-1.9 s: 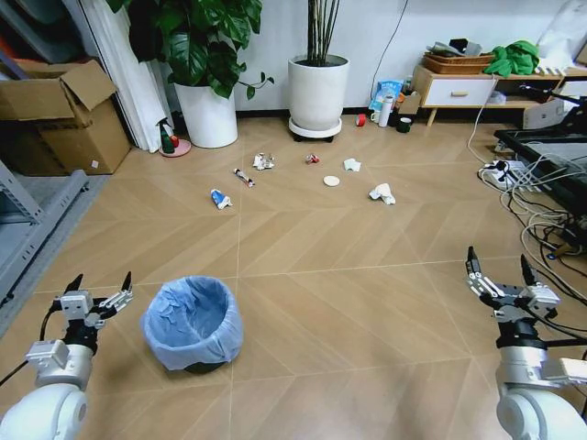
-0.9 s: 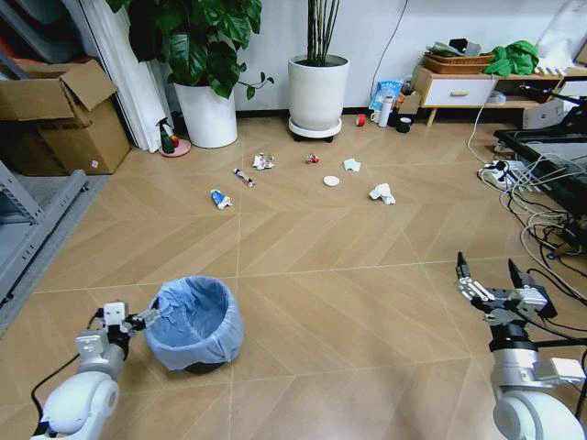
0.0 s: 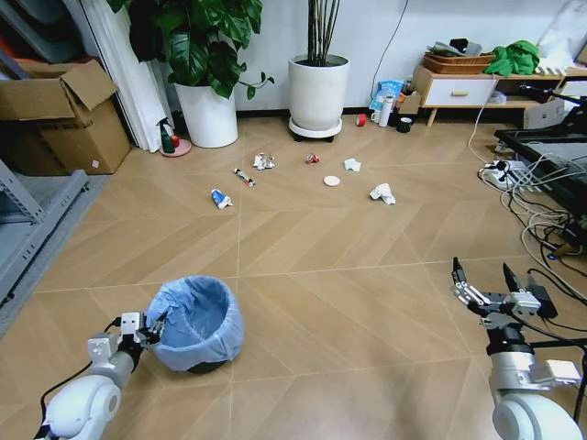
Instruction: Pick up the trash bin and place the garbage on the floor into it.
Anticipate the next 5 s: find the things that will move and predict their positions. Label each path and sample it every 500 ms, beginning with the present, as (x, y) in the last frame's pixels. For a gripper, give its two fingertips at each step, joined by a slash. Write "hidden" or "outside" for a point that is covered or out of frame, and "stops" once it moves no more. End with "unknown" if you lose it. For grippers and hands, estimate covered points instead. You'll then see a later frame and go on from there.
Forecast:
trash bin with blue liner: (194, 324) (185, 304) (164, 280) (161, 281) (165, 287) stops
blue and white tube: (221, 199) (221, 199) (221, 199) (221, 199) (225, 203) (231, 212) (238, 225) (251, 246) (271, 269) (297, 297) (327, 333)
slim toothpaste tube: (244, 178) (244, 178) (244, 178) (244, 178) (248, 180) (254, 188) (261, 200) (275, 215) (293, 232) (318, 254) (345, 280)
crumpled brown and white paper: (264, 161) (264, 161) (264, 161) (264, 161) (268, 164) (273, 170) (282, 181) (295, 194) (314, 208) (338, 226) (364, 247)
robot's left gripper: (153, 315)/(166, 314) (160, 315)/(160, 315) (123, 275)/(123, 274) (118, 276)/(118, 276) (123, 281)/(124, 281) stops
robot's right gripper: (501, 265)/(458, 261) (503, 266)/(460, 262) (502, 283)/(460, 279) (500, 289)/(458, 284) (499, 289)/(458, 285) (501, 289)/(459, 285) (502, 288)/(460, 284) (504, 286)/(462, 283) (507, 285)/(464, 282) (509, 284)/(465, 281) (511, 282)/(467, 279)

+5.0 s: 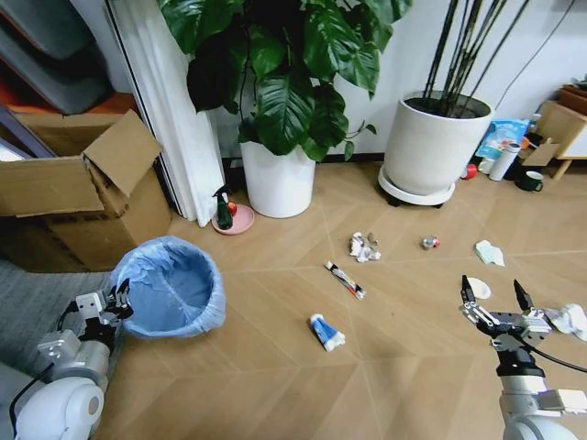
trash bin with blue liner: (169, 287) (169, 293) (169, 299) (169, 303) (167, 302) (166, 300) (167, 300) (176, 300) (204, 304) (218, 305) (215, 306)
blue and white tube: (327, 333) (330, 342) (334, 350) (337, 357) (337, 357) (336, 357) (338, 354) (344, 340) (323, 278) (279, 245) (220, 270)
slim toothpaste tube: (345, 280) (348, 287) (352, 293) (355, 298) stops
crumpled brown and white paper: (364, 247) (368, 252) (371, 257) (374, 261) stops
robot's left gripper: (126, 281)/(126, 281) (131, 283)/(131, 283) (133, 289)/(133, 289) (127, 297)/(128, 297) (125, 296)/(126, 296) (124, 294)/(125, 294) (125, 291)/(125, 291) (135, 291)/(136, 291) (176, 287)/(177, 287) (187, 290)/(187, 290) (180, 289)/(180, 289)
robot's right gripper: (511, 282)/(467, 279) (494, 285)/(453, 283) (404, 321)/(375, 324) (367, 337)/(342, 347) (355, 344)/(331, 354) (347, 348)/(334, 353) (343, 353)/(343, 354) (360, 345)/(360, 345) (367, 261)/(367, 261) (288, 236)/(288, 236) (226, 274)/(226, 274)

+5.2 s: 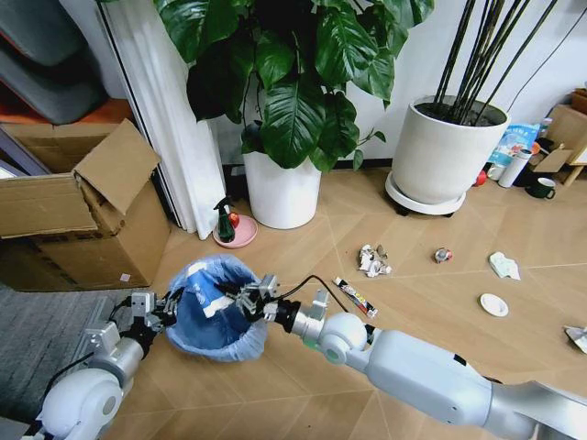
trash bin with blue liner: (216, 308) (215, 303) (213, 301) (212, 300) (210, 299) (208, 298) (210, 299) (211, 299) (213, 302) (214, 307) (212, 308)
blue and white tube: (208, 289) (225, 318) (223, 318) (222, 317) (220, 317) (219, 315) (220, 316) (221, 317) (222, 320) (222, 325) (220, 325)
slim toothpaste tube: (355, 298) (355, 298) (355, 298) (355, 298) (355, 298) (357, 303) (361, 317) (363, 334) (365, 343) stops
crumpled brown and white paper: (374, 261) (374, 261) (374, 261) (374, 261) (374, 261) (376, 265) (379, 276) (383, 289) (385, 297) stops
robot's left gripper: (181, 289)/(181, 289) (178, 287)/(178, 287) (174, 285)/(174, 285) (173, 285)/(173, 285) (168, 285)/(168, 285) (169, 286)/(169, 286) (170, 286)/(171, 286) (171, 286)/(171, 286) (173, 291)/(173, 291) stops
robot's right gripper: (217, 288)/(217, 288) (236, 269)/(225, 283) (340, 240)/(316, 253) (416, 267)/(390, 276) (448, 278)/(418, 280) (455, 283)/(425, 283) (456, 281)/(426, 282) (453, 281)/(424, 283) (400, 311)/(379, 324) (396, 340)/(377, 355) (386, 337)/(367, 351)

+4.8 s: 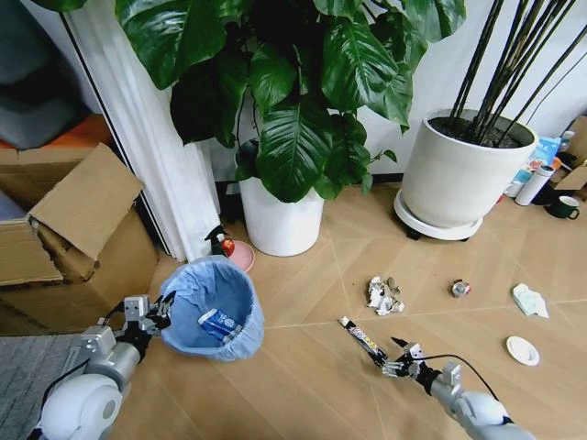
trash bin with blue liner: (212, 308) (212, 307) (211, 306) (214, 307) (222, 313) (231, 318) (232, 320) (226, 318) (223, 313) (222, 308) (221, 307)
blue and white tube: (220, 325) (220, 325) (219, 324) (222, 324) (230, 329) (239, 334) (240, 335) (235, 331) (232, 324) stops
slim toothpaste tube: (365, 343) (365, 343) (367, 342) (350, 329) (304, 295) (258, 262) (227, 261) (226, 304) (236, 321) (240, 318) (240, 318)
robot's left gripper: (173, 293)/(173, 293) (173, 292)/(173, 292) (171, 290)/(171, 290) (173, 291)/(173, 291) (180, 294)/(180, 294) (205, 299)/(205, 299) (201, 297)/(201, 297) (194, 295)/(194, 295) (187, 291)/(188, 291) stops
robot's right gripper: (390, 339)/(371, 353) (376, 341)/(362, 352) (375, 347)/(369, 351) (376, 350)/(376, 350) (373, 309)/(373, 309) (287, 260)/(287, 260) (232, 273)/(232, 273) (226, 281)/(222, 294) (274, 259)/(262, 282) (385, 265)/(360, 273) (400, 296)/(374, 295)

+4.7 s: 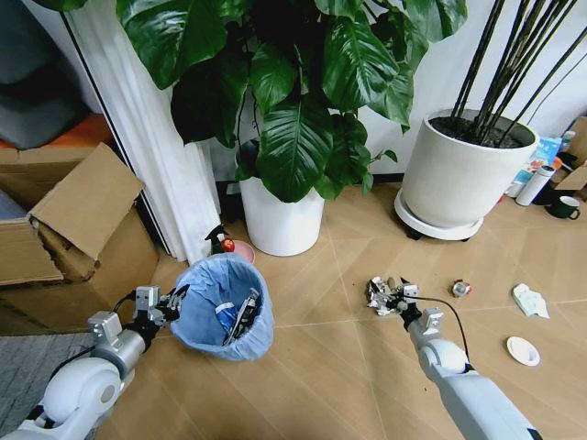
crumpled brown and white paper: (385, 296) (385, 296) (385, 296) (385, 296) (388, 292) (375, 272) (316, 251) (233, 265) (221, 285) (222, 306) (220, 319)
robot's right gripper: (399, 279)/(373, 282) (397, 298)/(372, 296) (399, 293)/(374, 291) (393, 302)/(378, 299) (388, 298)/(385, 298) (399, 285)/(398, 285) (304, 246)/(304, 246) (241, 273)/(241, 273) (236, 279)/(232, 291) (248, 267)/(241, 297) (319, 226)/(298, 242)

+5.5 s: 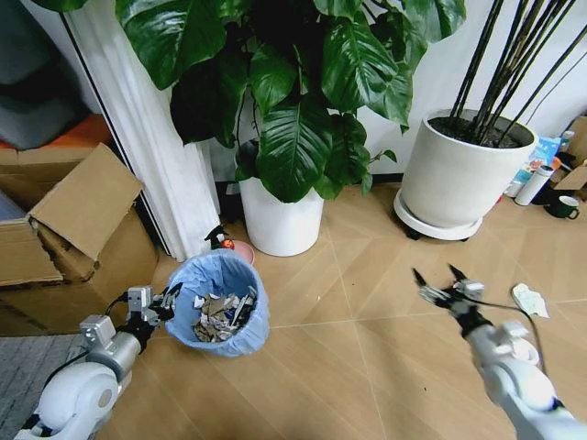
trash bin with blue liner: (217, 302) (218, 304) (221, 306) (222, 306) (222, 305) (222, 306) (223, 307) (225, 307) (227, 308) stops
blue and white tube: (227, 314) (227, 316) (230, 318) (231, 318) (231, 317) (231, 318) (232, 318) (234, 319) (236, 320) stops
slim toothpaste tube: (238, 313) (239, 316) (242, 317) (243, 317) (243, 316) (243, 317) (244, 317) (246, 317) (248, 318) stops
crumpled brown and white paper: (216, 317) (217, 320) (220, 321) (221, 322) (221, 320) (221, 321) (222, 322) (223, 323) (225, 324) (227, 325) (229, 325)
robot's left gripper: (180, 285)/(180, 285) (181, 288)/(181, 288) (184, 288)/(184, 288) (185, 289)/(185, 289) (184, 288)/(184, 288) (185, 289)/(185, 289) (185, 289)/(185, 289) (187, 290)/(188, 290) (190, 291)/(190, 291) stops
robot's right gripper: (438, 261)/(408, 266) (455, 292)/(424, 291) (448, 300)/(419, 297) (455, 308)/(424, 306) (472, 320)/(439, 318) (481, 334)/(447, 330) (482, 336)/(448, 332) (482, 335)/(448, 331) (483, 336)/(448, 333) (484, 338)/(449, 334) (484, 349)/(450, 344)

